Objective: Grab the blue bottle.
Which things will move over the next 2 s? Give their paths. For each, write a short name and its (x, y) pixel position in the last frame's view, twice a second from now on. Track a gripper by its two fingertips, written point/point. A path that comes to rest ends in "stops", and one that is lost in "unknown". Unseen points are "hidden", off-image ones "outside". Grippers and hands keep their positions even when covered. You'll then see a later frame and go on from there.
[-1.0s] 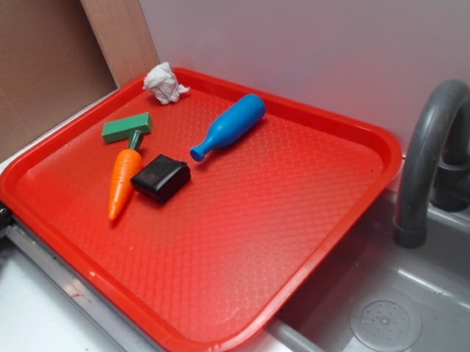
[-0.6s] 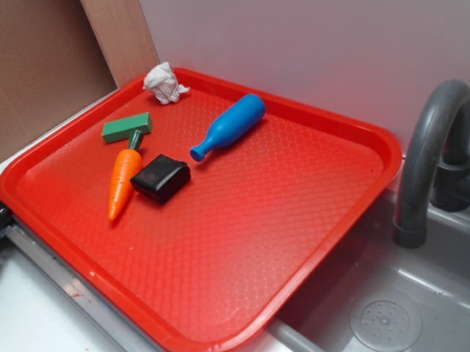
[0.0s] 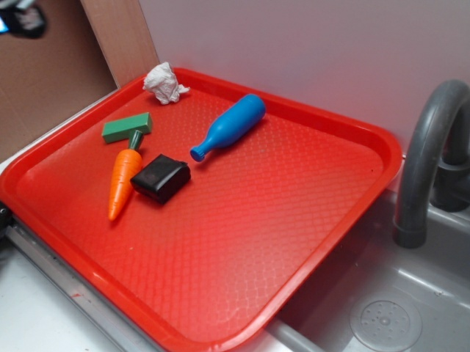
robot's right gripper: outside/(19, 15) (119, 52)/(156, 49) (180, 92)/(221, 88) (198, 116)/(235, 117) (201, 117)/(230, 120)

